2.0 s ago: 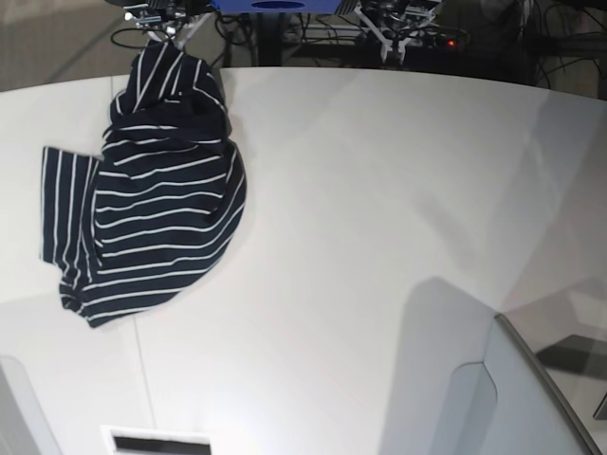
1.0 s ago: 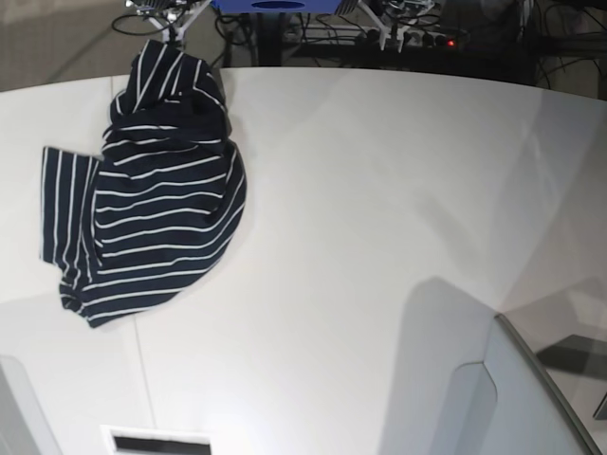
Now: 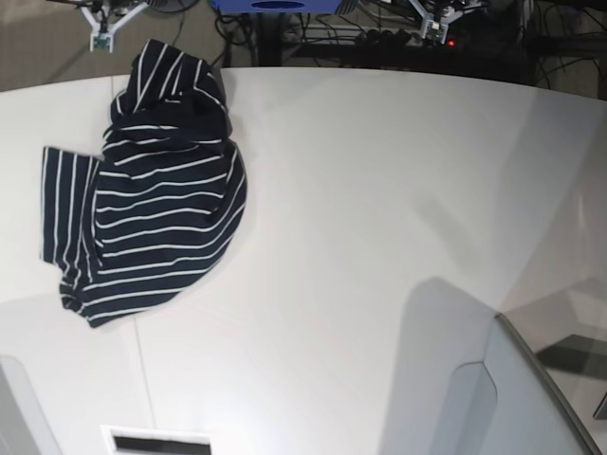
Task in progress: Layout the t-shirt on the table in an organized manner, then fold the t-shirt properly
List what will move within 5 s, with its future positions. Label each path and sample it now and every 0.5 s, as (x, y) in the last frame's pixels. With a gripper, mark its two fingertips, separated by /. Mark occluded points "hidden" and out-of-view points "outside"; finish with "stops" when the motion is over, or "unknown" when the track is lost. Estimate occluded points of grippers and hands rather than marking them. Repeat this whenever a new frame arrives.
robot's left gripper: (421, 22)/(421, 22) (409, 103)/(409, 103) (275, 175)/(275, 175) (314, 168)/(314, 168) (436, 137)/(436, 137) (429, 138)/(429, 138) (433, 138)/(433, 138) (432, 138)/(432, 138) (434, 139)/(433, 139) (435, 135)/(434, 135) (434, 133)/(434, 133)
robot's right gripper: (134, 14)/(134, 14) (121, 134)/(121, 134) (78, 209)/(34, 199) (68, 181)/(32, 167) (77, 202)/(30, 195) (126, 159)/(78, 158) (139, 152)/(105, 148) (137, 146)/(135, 146) (112, 221)/(110, 221) (58, 314)/(56, 313) (50, 338)/(48, 338)

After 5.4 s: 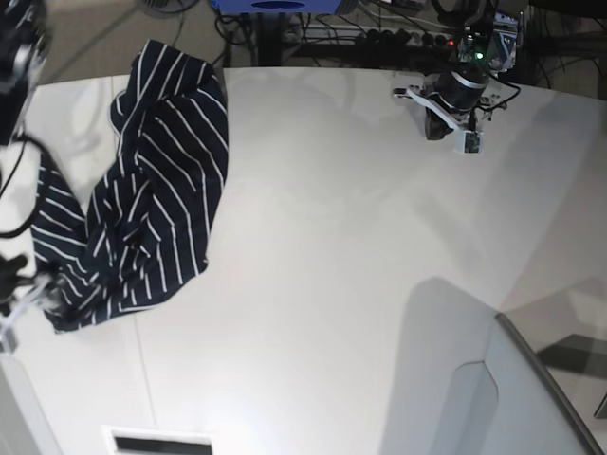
navy striped t-shirt: (144, 197) (144, 197) (144, 197) (121, 199) (116, 193) (110, 188) (145, 203) (180, 218) (214, 233) stops
robot's left gripper: (431, 134)/(431, 134) (432, 135)/(432, 135) (431, 134)/(431, 134) (433, 143)/(433, 143) (279, 155)/(279, 155) (183, 164)/(183, 164) (197, 157)/(197, 157) (288, 252)/(288, 252) (317, 337)/(317, 337) (307, 208)/(307, 208) (236, 152)/(205, 127)
robot's right gripper: (71, 315)/(28, 319) (144, 258)/(98, 259) (112, 251)/(110, 251) (15, 220)/(14, 220) outside (19, 158)/(17, 158) (49, 148)/(47, 148) (205, 170)/(203, 171) (215, 207)/(171, 216) (119, 142)/(82, 139) (100, 119)/(67, 113)

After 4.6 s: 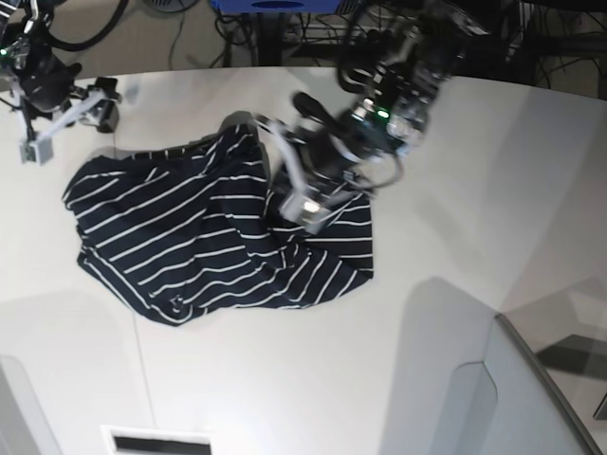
navy striped t-shirt: (214, 233) (214, 233) (214, 233) (215, 234) (220, 233) (231, 220) (235, 214) (237, 217) (222, 225) (196, 269) (177, 317)
robot's left gripper: (274, 185)/(274, 185) (232, 150)/(201, 126) (224, 159)/(196, 137) (201, 161)/(199, 160) (277, 190)/(276, 189) (292, 139)/(290, 138) (288, 138)/(286, 137) (289, 145)/(287, 144) (278, 237)/(275, 236) (306, 310)/(303, 309) outside
robot's right gripper: (115, 135)/(80, 130) (98, 117)/(65, 112) (99, 117)/(66, 112) (101, 112)/(70, 106) (111, 130)/(81, 125) (147, 122)/(116, 117) (173, 141)/(141, 139) (157, 147)/(156, 147) (97, 230)/(95, 230) (52, 306)/(50, 307) (35, 427)/(33, 427)

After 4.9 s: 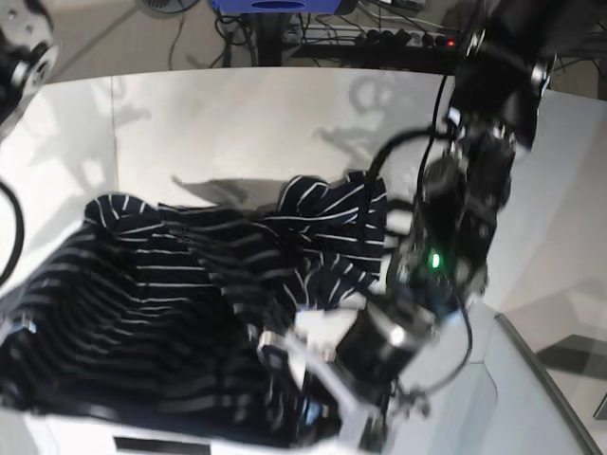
navy striped t-shirt: (175, 311) (186, 341) (218, 373) (249, 396) (249, 397) (249, 398) (234, 395) (222, 370) (242, 317) (259, 269) (267, 244)
robot's left gripper: (307, 431)/(304, 430) outside outside outside outside outside outside (356, 411)/(353, 410) (371, 250)/(369, 249) (346, 168)/(344, 167) (375, 121)/(373, 120)
robot's right gripper: (34, 399)/(32, 400) outside outside outside outside outside outside (27, 396)/(25, 396) (0, 230)/outside (57, 206)/(56, 206) (189, 222)/(188, 223)

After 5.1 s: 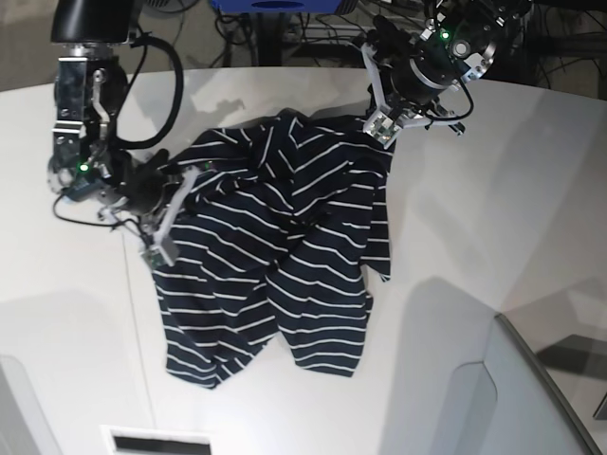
navy striped t-shirt: (269, 239) (275, 230) (273, 226) (256, 217) (227, 217) (213, 224) (200, 231) (171, 232) (167, 234) (131, 224) (126, 224)
robot's left gripper: (378, 114)/(376, 113) (389, 100)/(387, 99) (417, 109)/(368, 70) (416, 182)/(359, 152) (400, 272)/(356, 256) (469, 245)/(469, 245) (479, 219)/(479, 219) (471, 219)/(471, 219) (472, 215)/(472, 215) (469, 213)/(468, 212) (351, 207)/(350, 207)
robot's right gripper: (203, 216)/(202, 217) (216, 176)/(215, 176) (195, 169)/(194, 169) (132, 192)/(132, 192) (53, 254)/(52, 254) (181, 184)/(181, 184) (112, 203)/(112, 203) (66, 281)/(66, 281) (158, 178)/(157, 179) (69, 164)/(68, 164) (72, 197)/(72, 197)

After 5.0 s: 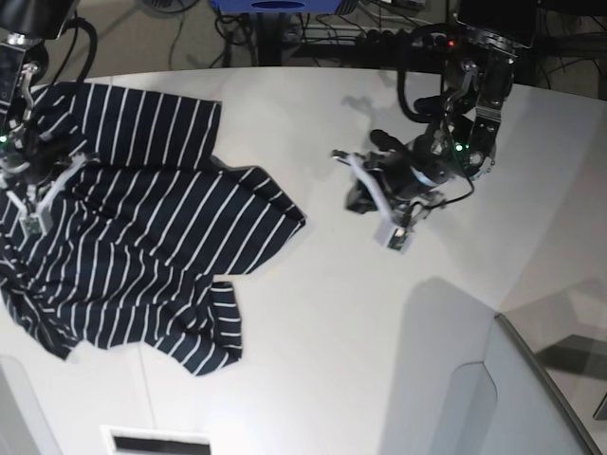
navy striped t-shirt: (126, 224) (126, 224) (126, 224) (126, 225) (126, 227) (126, 227) (126, 227) (116, 227) (112, 227) (117, 235) (116, 237)
robot's left gripper: (351, 207)/(350, 207) (349, 221)/(295, 209) (301, 239)/(279, 236) (327, 289)/(327, 289) (335, 252)/(307, 243) (312, 247)/(278, 240) (301, 253)/(299, 253) (187, 268)/(186, 267) (157, 306)/(155, 304) (268, 277)/(266, 275) (260, 304)/(258, 303)
robot's right gripper: (72, 197)/(72, 197) (79, 173)/(78, 173) (81, 167)/(80, 167) (87, 159)/(86, 159) (87, 162)/(86, 162) (87, 162)/(86, 162) (87, 161)/(87, 162) (89, 162)/(89, 162) (88, 162)/(88, 162) (73, 176)/(73, 176) (75, 177)/(75, 177)

